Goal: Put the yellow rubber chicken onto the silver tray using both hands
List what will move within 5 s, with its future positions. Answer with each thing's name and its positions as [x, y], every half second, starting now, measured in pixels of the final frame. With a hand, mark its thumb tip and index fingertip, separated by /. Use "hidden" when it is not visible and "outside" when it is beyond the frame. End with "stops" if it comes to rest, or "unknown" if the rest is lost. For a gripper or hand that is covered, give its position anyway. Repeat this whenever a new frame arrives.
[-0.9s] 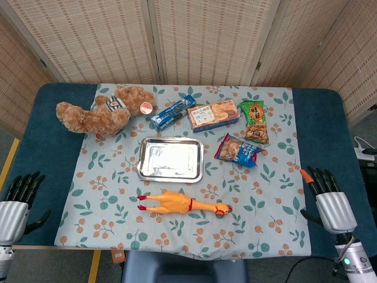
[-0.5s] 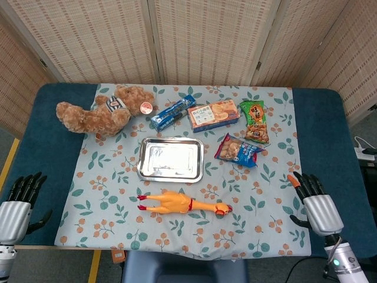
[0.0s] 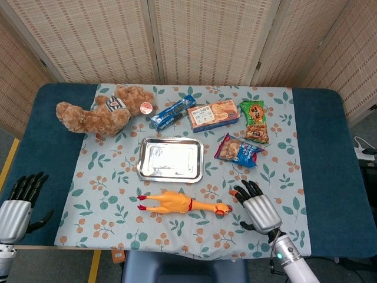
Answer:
yellow rubber chicken: [182, 204] [182, 204] [182, 204] [175, 207] [165, 200] [152, 196] [146, 198] [139, 199] [136, 200] [137, 199] [141, 202]
left robot hand: [53, 210]/[48, 175] [48, 210]/[42, 175] [48, 209]/[43, 175] [50, 210]/[44, 175] [72, 217]/[72, 182] [108, 219]/[117, 183] [122, 216]/[131, 181] [131, 211]/[139, 181] [133, 207]/[139, 190] [132, 207]/[138, 188] [133, 214]/[142, 186]
right robot hand: [240, 223]/[230, 192] [204, 216]/[197, 195] [205, 214]/[200, 196] [201, 213]/[197, 200] [196, 207]/[193, 196] [181, 203]/[180, 193] [175, 204]/[174, 194] [169, 204]/[168, 194] [166, 204]/[165, 194] [168, 203]/[167, 193] [170, 202]/[169, 192]

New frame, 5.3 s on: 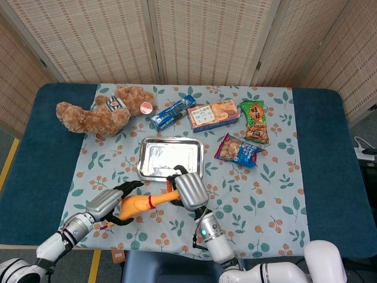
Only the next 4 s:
yellow rubber chicken: [144, 203] [142, 197] [142, 196] [148, 190] [156, 181] [167, 161] [169, 165] [178, 151] [178, 151]
left robot hand: [134, 219]/[144, 184] [133, 206]/[140, 186] [133, 205]/[139, 185] [122, 203]/[126, 175] [108, 199]/[111, 162] [94, 199]/[95, 163] [95, 198]/[95, 162] [95, 199]/[95, 163] [68, 204]/[65, 169]
right robot hand: [171, 201]/[170, 191] [172, 200]/[171, 190] [172, 200]/[172, 190] [177, 193]/[177, 183] [183, 184]/[183, 174] [190, 167]/[191, 156] [191, 169]/[190, 148] [197, 168]/[196, 133] [216, 186]/[210, 146]

